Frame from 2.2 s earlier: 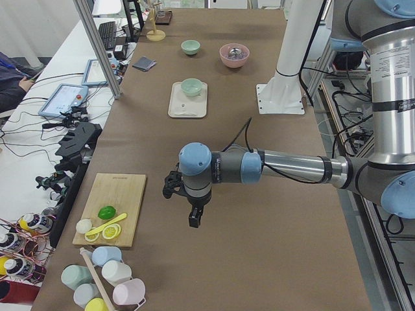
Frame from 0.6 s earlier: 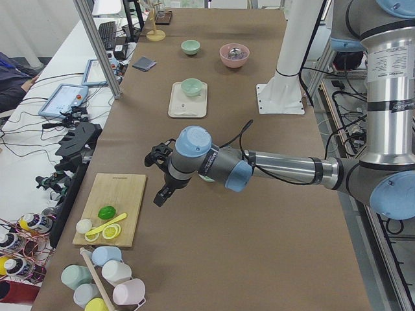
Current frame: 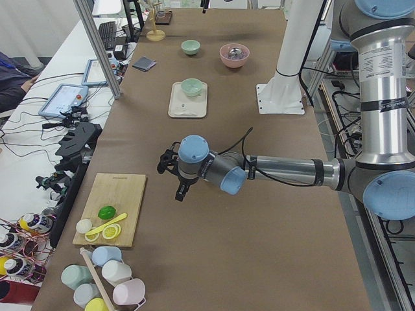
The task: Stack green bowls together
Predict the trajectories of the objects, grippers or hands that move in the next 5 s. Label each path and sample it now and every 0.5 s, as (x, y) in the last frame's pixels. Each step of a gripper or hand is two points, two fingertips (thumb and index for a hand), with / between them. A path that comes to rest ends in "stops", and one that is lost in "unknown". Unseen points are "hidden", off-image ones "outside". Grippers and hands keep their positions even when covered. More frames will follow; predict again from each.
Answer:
green bowl: (208, 172) (208, 172) (208, 172) (208, 169) (206, 157) (203, 141) (196, 114) (189, 87) (189, 82) stops
person's hand: (32, 80)/(38, 76) (30, 82)/(35, 81) (29, 83)/(33, 84) (28, 82)/(32, 84) (24, 79)/(28, 81) (23, 77)/(27, 80) (25, 80)/(29, 83) (27, 82)/(31, 85) stops
robot's left gripper: (180, 197)/(190, 178) (195, 187)/(201, 170) (203, 184)/(206, 172) (206, 181)/(207, 177) (206, 173)/(207, 172) (199, 144)/(199, 144) (192, 108)/(193, 108) (190, 91)/(190, 91) (189, 88)/(189, 88) (192, 90)/(192, 90) (191, 91)/(191, 91)

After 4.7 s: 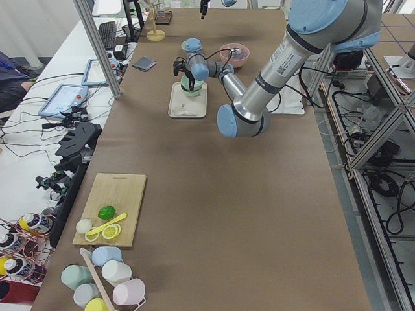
robot's left gripper: (192, 90)/(192, 90) (191, 92)/(191, 92) (191, 93)/(191, 92) (192, 93)/(192, 93) (192, 93)/(192, 92) (192, 93)/(192, 92) (192, 94)/(192, 91) (189, 94)/(191, 83) (184, 107)/(188, 95) (170, 143)/(180, 129) (167, 156)/(178, 142)
robot's right gripper: (203, 20)/(202, 14) (203, 21)/(202, 14) (203, 21)/(202, 15) (203, 21)/(202, 15) (203, 21)/(202, 15) (203, 21)/(202, 15) (203, 21)/(202, 15) (201, 22)/(200, 15) (194, 28)/(194, 22) (191, 38)/(191, 32) (192, 41)/(192, 38)

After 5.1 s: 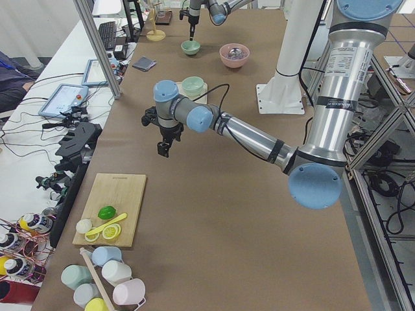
green bowl: (191, 47) (191, 47) (190, 48) (190, 49) (188, 49) (183, 49) (182, 55) (185, 63) (187, 70) (190, 77) (191, 80)
robot's left gripper: (167, 156)/(178, 142) (166, 157)/(177, 143) (167, 159)/(178, 144) (167, 159)/(178, 144) (164, 163)/(175, 148) (155, 202)/(169, 184) (162, 228)/(175, 207) (168, 233)/(181, 212) stops
robot's right gripper: (192, 42)/(192, 39) (192, 43)/(193, 40) (193, 44)/(193, 42) (193, 44)/(193, 44) (189, 44)/(189, 44) (185, 43)/(185, 43) (185, 49)/(185, 49) (189, 61)/(189, 61) (194, 72)/(194, 71) (195, 74)/(195, 74) (195, 75)/(195, 75)

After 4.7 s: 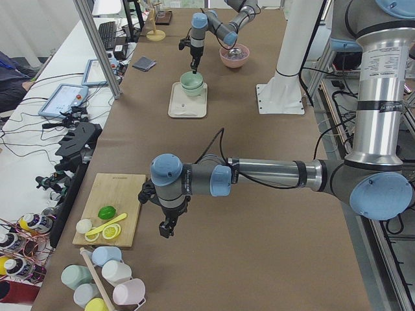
robot's left gripper: (171, 234)/(184, 212) (171, 233)/(184, 212) (171, 234)/(184, 212) (171, 234)/(184, 212) (172, 234)/(184, 213) (177, 236)/(188, 214) (182, 224)/(189, 201) (183, 222)/(190, 200) (186, 225)/(192, 203) stops
robot's right gripper: (195, 75)/(195, 74) (194, 75)/(194, 75) (194, 77)/(194, 76) (194, 77)/(194, 77) (192, 78)/(194, 74) (184, 66)/(187, 59) (180, 45)/(180, 38) (189, 22)/(188, 16) (210, 13)/(208, 6) (218, 9)/(217, 2) (217, 8)/(217, 1)

